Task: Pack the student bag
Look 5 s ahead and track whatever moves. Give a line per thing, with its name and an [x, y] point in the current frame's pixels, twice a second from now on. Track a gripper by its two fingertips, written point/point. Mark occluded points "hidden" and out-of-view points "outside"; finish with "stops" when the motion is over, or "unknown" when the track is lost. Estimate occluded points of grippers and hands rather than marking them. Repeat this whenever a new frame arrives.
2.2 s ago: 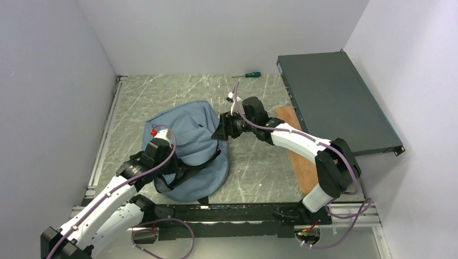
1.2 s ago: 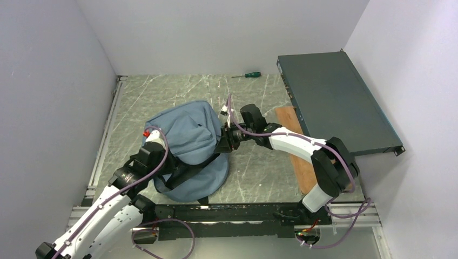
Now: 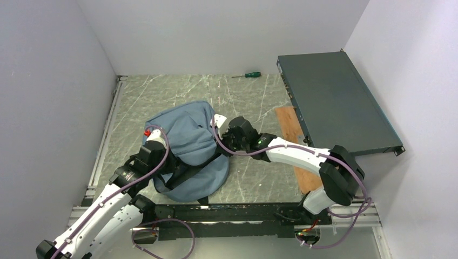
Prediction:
blue fabric backpack: [186, 151] [186, 151] [186, 152] [186, 152] [186, 152] [187, 146] [187, 140] [185, 143] [185, 144] [185, 144] [180, 146]
robot's left gripper: [180, 161]/[180, 161] [175, 163]/[189, 161] [191, 139]/[209, 139] [190, 129]/[210, 130] [205, 132]/[206, 132] [203, 117]/[203, 117] [199, 111]/[199, 111] [198, 116]/[198, 116] stops
robot's right gripper: [217, 149]/[218, 147] [219, 144]/[219, 144] [217, 151]/[217, 150] [217, 150]/[217, 150] [218, 150]/[218, 150] [213, 164]/[213, 164] [229, 132]/[230, 131] [219, 150]/[227, 138] [219, 146]/[224, 140] [219, 141]/[219, 141] [207, 161]/[207, 161]

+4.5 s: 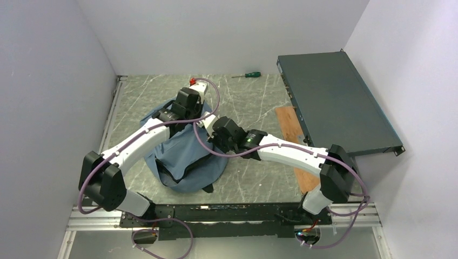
blue fabric backpack: [185, 144] [180, 146] [179, 147] stops
robot's left gripper: [197, 115]/[197, 115] [196, 118]/[196, 118] [175, 115]/[194, 118] [180, 156]/[193, 154] [198, 172]/[208, 171] [200, 180]/[211, 177] [205, 181]/[216, 176] [206, 171]/[221, 167] [206, 171]/[216, 166] [209, 170]/[213, 168] [209, 168]/[209, 168]
robot's right gripper: [219, 141]/[219, 141] [207, 160]/[207, 160] [206, 166]/[206, 166] [202, 173]/[206, 172] [211, 155]/[223, 156] [202, 147]/[214, 149] [205, 151]/[205, 151] [205, 150]/[205, 150] [207, 149]/[208, 149] stops

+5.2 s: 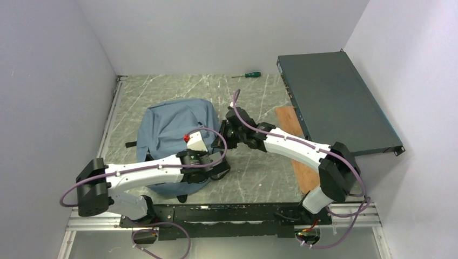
blue fabric backpack: [177, 149] [184, 147] [184, 147] [184, 147] [189, 144] [198, 139] stops
robot's left gripper: [208, 167]/[208, 167] [211, 163]/[211, 163] [226, 169]/[226, 169] [225, 170]/[225, 170] [224, 170]/[224, 170] [216, 164]/[216, 164] [220, 167]/[227, 169] [223, 149]/[231, 150] [230, 153]/[234, 154] [237, 154]/[239, 155] [235, 162]/[240, 163]
robot's right gripper: [213, 145]/[213, 145] [223, 132]/[223, 132] [231, 141]/[243, 142] [219, 155]/[227, 156] [223, 157]/[223, 157] [239, 133]/[239, 133] [243, 124]/[244, 123] [242, 125]/[242, 125] [241, 126]/[241, 125] [241, 126]/[242, 126] [236, 144]/[251, 143]

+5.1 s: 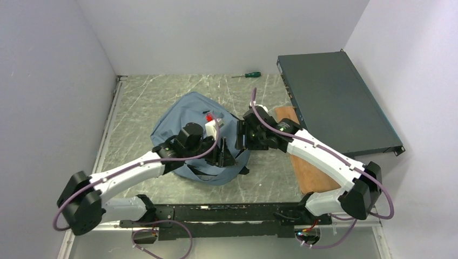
robot's left gripper: [230, 160]/[238, 163] [220, 152]/[233, 156] [222, 150]/[235, 153] [221, 150]/[234, 154] [232, 152]/[238, 154] [241, 155]/[242, 156] [237, 153]/[237, 153] [234, 158]/[234, 158] [217, 174]/[217, 174] [217, 172]/[217, 172] [218, 171]/[218, 171]
robot's right gripper: [237, 146]/[253, 146] [245, 158]/[246, 158] [237, 147]/[251, 150] [244, 154]/[245, 154] [243, 153]/[243, 153] [245, 155]/[245, 155] [239, 144]/[251, 146] [236, 142]/[247, 144] [245, 135]/[245, 135] [232, 128]/[246, 127] [222, 153]/[235, 156]

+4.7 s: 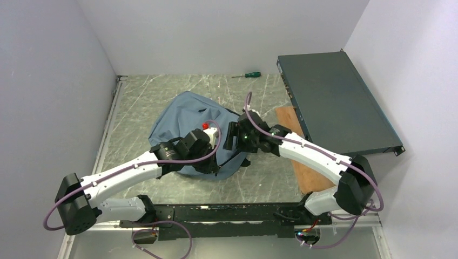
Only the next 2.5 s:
robot's left gripper: [218, 170]/[218, 170] [218, 171]/[218, 171] [219, 172]/[219, 172] [204, 169]/[204, 169] [179, 161]/[179, 161] [160, 150]/[178, 144]
robot's right gripper: [225, 146]/[241, 148] [224, 153]/[238, 157] [226, 159]/[241, 163] [234, 160]/[235, 161] [230, 157]/[233, 158] [229, 154]/[246, 149]

